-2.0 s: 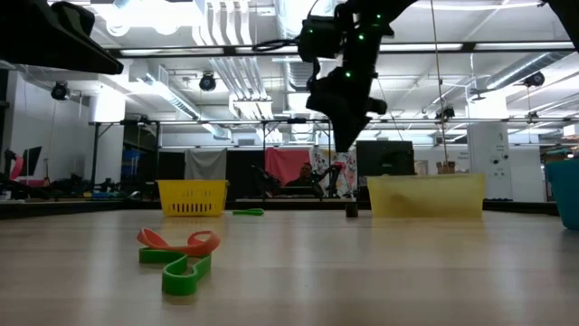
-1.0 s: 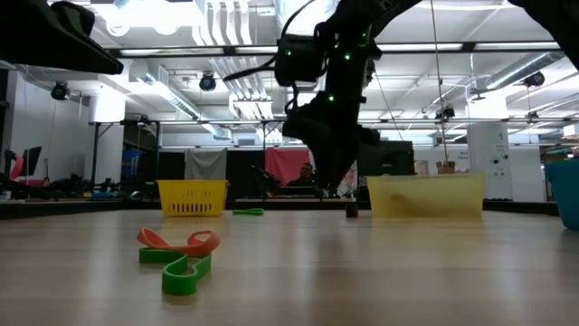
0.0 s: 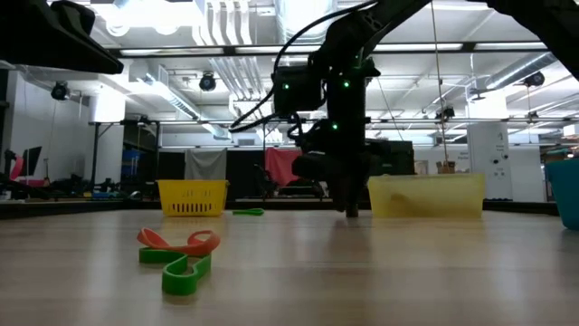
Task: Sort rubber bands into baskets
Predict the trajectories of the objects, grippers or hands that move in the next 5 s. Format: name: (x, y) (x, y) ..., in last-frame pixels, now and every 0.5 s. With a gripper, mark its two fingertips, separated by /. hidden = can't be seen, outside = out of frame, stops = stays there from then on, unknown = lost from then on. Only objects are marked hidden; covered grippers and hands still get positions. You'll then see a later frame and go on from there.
small dark cylinder: (352, 210) (350, 210) (338, 196) (293, 136) (241, 101) (222, 60) (204, 20) (205, 20) (206, 24) (209, 42) (212, 61)
robot's left gripper: (121, 69)/(118, 69) (121, 69)/(118, 69) (121, 68)/(118, 68) (121, 49)/(110, 47) (156, 26)/(134, 20) (170, 42)/(155, 29) (175, 40)/(160, 25) (195, 24)/(178, 7) (209, 17)/(195, 1) (208, 9)/(208, 9) (219, 38)/(219, 38)
robot's right gripper: (342, 207)/(352, 203) (344, 210)/(347, 208) (343, 213)/(343, 213) (299, 150)/(299, 150) (234, 116)/(234, 117) (226, 84)/(226, 84) (198, 34)/(198, 34) (198, 38)/(198, 38) (199, 41)/(199, 41) (202, 48)/(202, 48) (205, 55)/(215, 55)

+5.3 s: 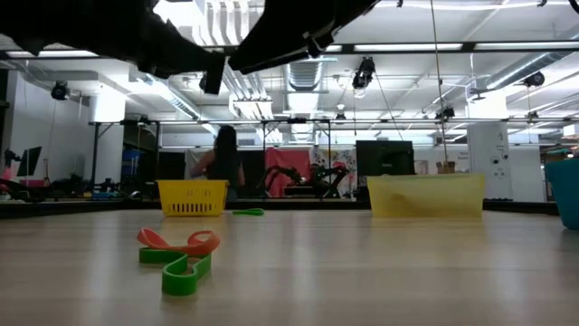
small dark cylinder: (214, 72) (188, 145) (185, 169) hidden hidden hidden hidden hidden hidden hidden hidden
green rubber band: (248, 212) (248, 212) (248, 212) (248, 212) (248, 212) (248, 212) (248, 212) (248, 212) (251, 212) (255, 211) (260, 211)
robot's left gripper: (223, 63)/(223, 63) (196, 143)/(196, 143) (195, 169)/(195, 169) (201, 164)/(202, 166) (200, 151)/(203, 152) (190, 100)/(188, 94) (168, 74)/(164, 67) (159, 61)/(153, 52) (154, 47)/(147, 38) (156, 54)/(149, 46) (156, 56)/(149, 49)
robot's right gripper: (233, 65)/(242, 67) (245, 71)/(254, 75) (249, 80)/(257, 82) (251, 87)/(260, 89) (255, 101)/(265, 102) (264, 123)/(277, 126) (261, 150)/(275, 153) (262, 186)/(273, 187) (264, 208)/(272, 206) (262, 208)/(268, 207) (269, 208)/(269, 208)

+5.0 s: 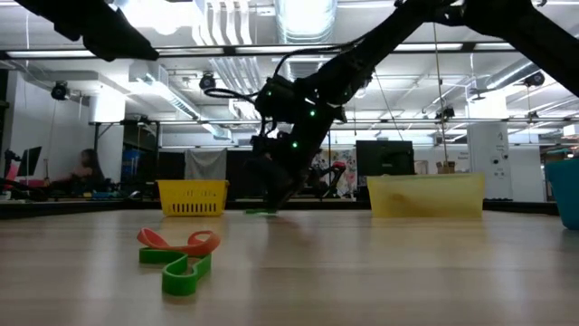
green rubber band: (260, 211) (255, 190) (241, 132) (218, 93) (213, 81) (210, 85) hidden hidden hidden hidden hidden
robot's left gripper: (156, 56)/(149, 49) (164, 73)/(158, 67) (181, 100)/(172, 95) (191, 104)/(171, 90) (204, 91)/(184, 71) (197, 90)/(197, 90) (156, 98)/(156, 98) outside outside outside outside
robot's right gripper: (269, 208)/(269, 208) (266, 175)/(266, 175) (241, 121)/(241, 121) (220, 75)/(220, 75) (223, 67)/(223, 67) (224, 67)/(224, 67) (221, 70)/(229, 69) (220, 70)/(230, 68) (220, 70)/(231, 69) (220, 70)/(231, 69) (225, 79)/(236, 79)

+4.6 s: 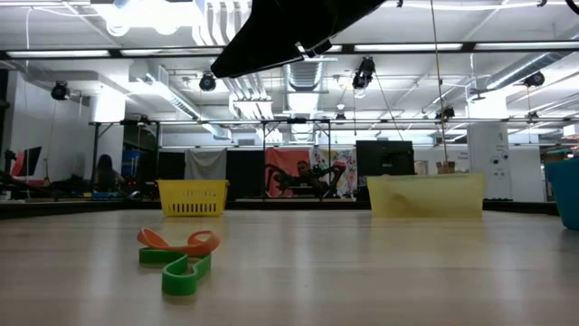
orange rubber band: hidden hidden hidden hidden hidden hidden (18, 164) (81, 162) (140, 196) (157, 232) (157, 232)
robot's left gripper: outside outside outside outside outside outside outside (92, 89)/(92, 89) (145, 83)/(145, 83) (105, 154)/(105, 154) (135, 218)/(132, 220)
robot's right gripper: (220, 70)/(231, 70) (236, 89)/(245, 87) (323, 70)/(324, 77) (434, 28)/(421, 47) (439, 27)/(425, 45) (435, 27)/(423, 45) (394, 13)/(384, 35) outside/(289, 20) (189, 65)/(210, 75) (208, 122)/(225, 123) (228, 129)/(242, 130)

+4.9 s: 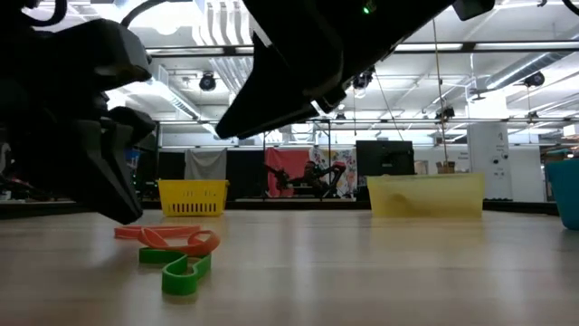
orange rubber band: (157, 232) (157, 232) (163, 233) (169, 235) stops
robot's left gripper: (131, 217)/(130, 218) (141, 223)/(124, 233) (126, 238)/(125, 239) (147, 211)/(147, 211) (149, 219)/(141, 223) (145, 237)/(137, 242) (158, 187)/(158, 187) (144, 216)/(136, 220) (147, 247)/(131, 256) (135, 242)/(135, 242) (142, 217)/(142, 217)
robot's right gripper: (224, 128)/(239, 129) (241, 128)/(254, 129) (240, 127)/(253, 130) (231, 119)/(246, 126) (236, 130)/(250, 136) (236, 132)/(251, 137) (226, 113)/(240, 119) (229, 120)/(243, 125) (231, 122)/(244, 126) (231, 121)/(244, 126) (228, 140)/(245, 146)

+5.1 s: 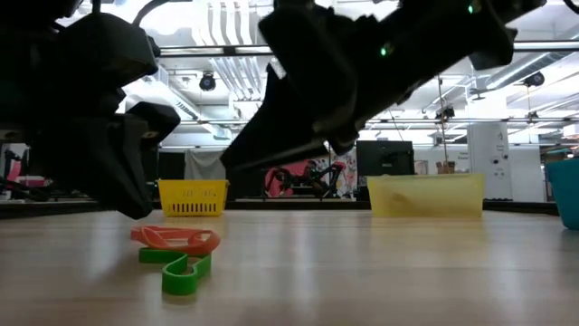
orange rubber band: (168, 235) (168, 235) (165, 235) (158, 234) (153, 234) (152, 234) (150, 234) hidden hidden hidden hidden
robot's left gripper: (143, 216)/(143, 216) (145, 228)/(128, 236) (133, 238)/(132, 238) (136, 234)/(136, 234) (139, 227)/(139, 227) (149, 124)/(149, 124) (142, 55)/(142, 55) (150, 70)/(150, 70) (152, 75)/(152, 75) (153, 83)/(153, 83) (147, 87)/(137, 84)
robot's right gripper: (229, 157)/(246, 161) (215, 144)/(233, 148) (214, 150)/(232, 154) (196, 185)/(215, 183) (175, 210)/(195, 205) (174, 215)/(193, 211) (181, 251)/(193, 243) (189, 225)/(189, 225) (404, 77)/(404, 77) outside outside

